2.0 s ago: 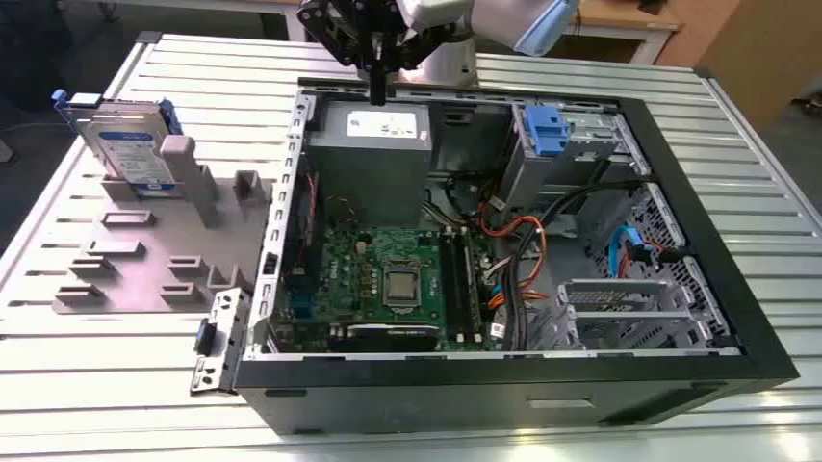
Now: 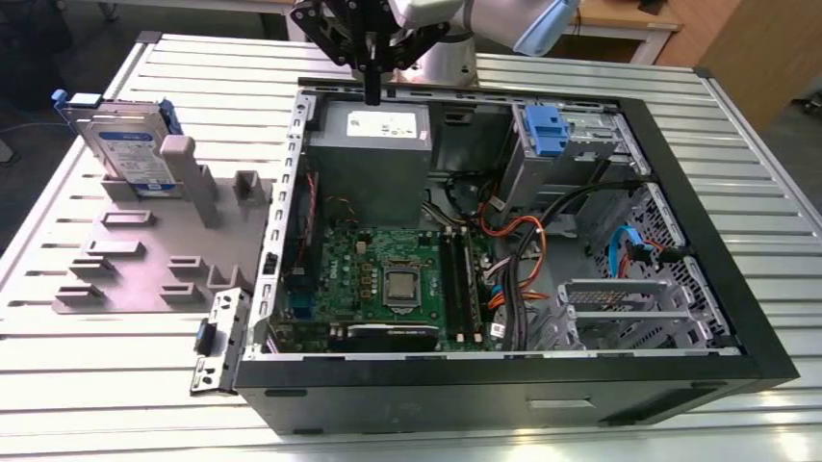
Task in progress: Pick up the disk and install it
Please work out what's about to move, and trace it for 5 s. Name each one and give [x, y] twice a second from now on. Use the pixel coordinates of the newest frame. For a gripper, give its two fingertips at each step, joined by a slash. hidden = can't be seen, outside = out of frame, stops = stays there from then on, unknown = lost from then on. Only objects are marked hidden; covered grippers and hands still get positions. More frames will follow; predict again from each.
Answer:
gripper: [378, 99]/[377, 99] [377, 99]/[376, 99] [373, 99]/[372, 99] [372, 99]/[371, 99] [370, 99]/[369, 99] [369, 99]/[368, 99] [367, 99]/[367, 99] [366, 99]/[365, 99] [363, 99]/[362, 98] stops

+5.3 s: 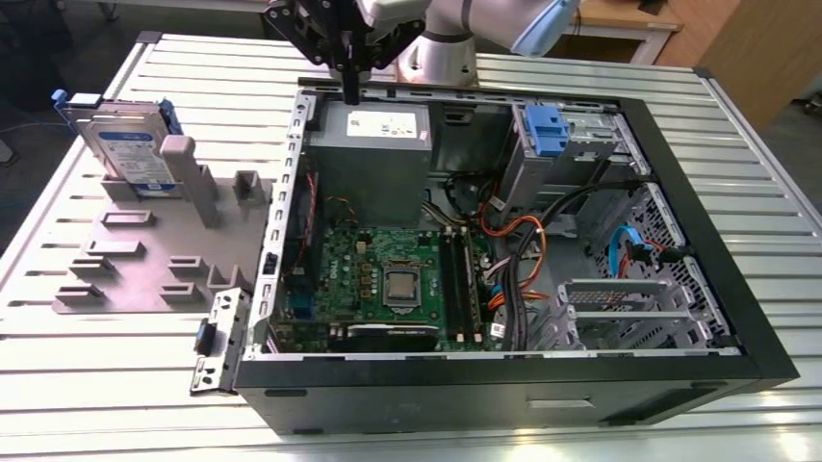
gripper: [357, 98]/[357, 98] [348, 98]/[347, 98] [347, 98]/[346, 98] [344, 98]/[343, 98] [341, 98]/[340, 98] [337, 98]/[336, 98] [335, 98]/[335, 98] [333, 98]/[332, 98] [331, 98]/[330, 98] stops

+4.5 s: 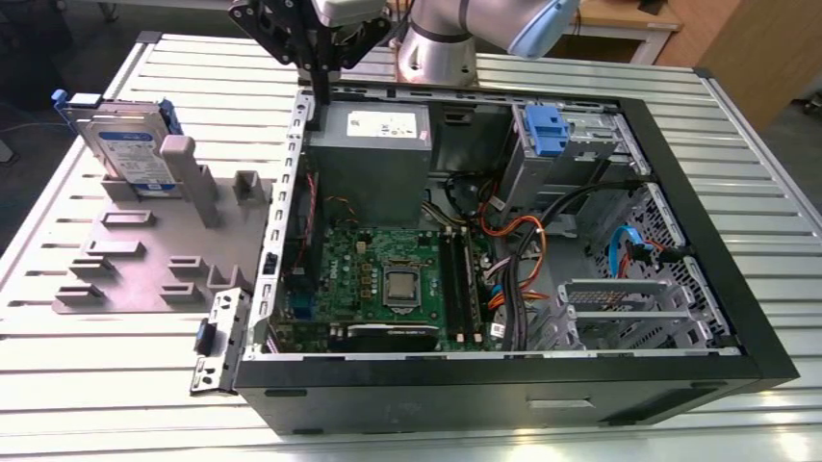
gripper: [329, 98]/[328, 98] [326, 98]/[325, 98] [324, 98]/[323, 98] [322, 98]/[321, 98] [321, 98]/[320, 98] [318, 98]/[317, 98] [316, 98]/[316, 98] stops

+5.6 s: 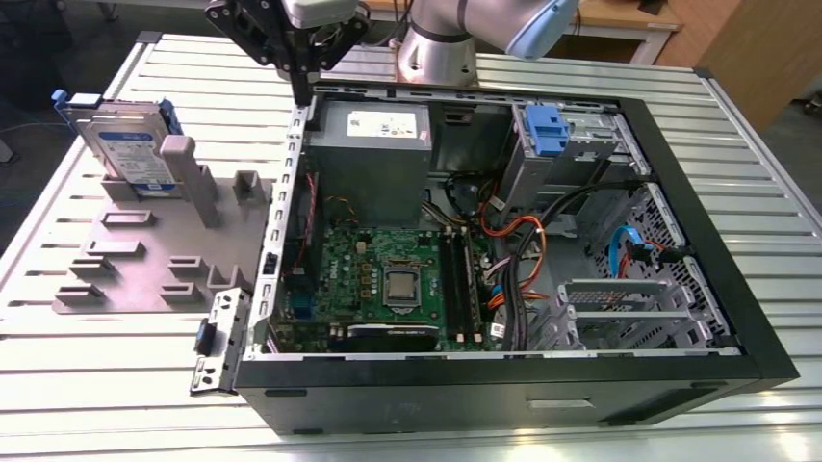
gripper: [310, 99]/[309, 99] [309, 99]/[308, 99] [307, 99]/[307, 99] [306, 99]/[305, 99] [301, 100]/[300, 100] [300, 100]/[299, 100] [298, 100]/[298, 100] [296, 100]/[296, 100] stops

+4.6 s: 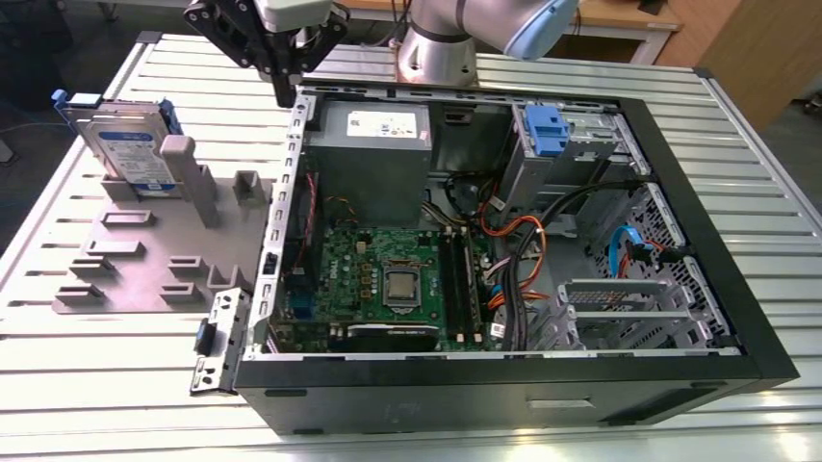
gripper: [293, 100]/[292, 100] [291, 100]/[291, 100] [290, 101]/[290, 101] [289, 101]/[289, 101] [288, 101]/[288, 101] [287, 101]/[287, 101] [286, 101]/[285, 101] [284, 101]/[283, 101] [283, 101]/[282, 101] [280, 101]/[279, 101] [275, 101]/[275, 101]

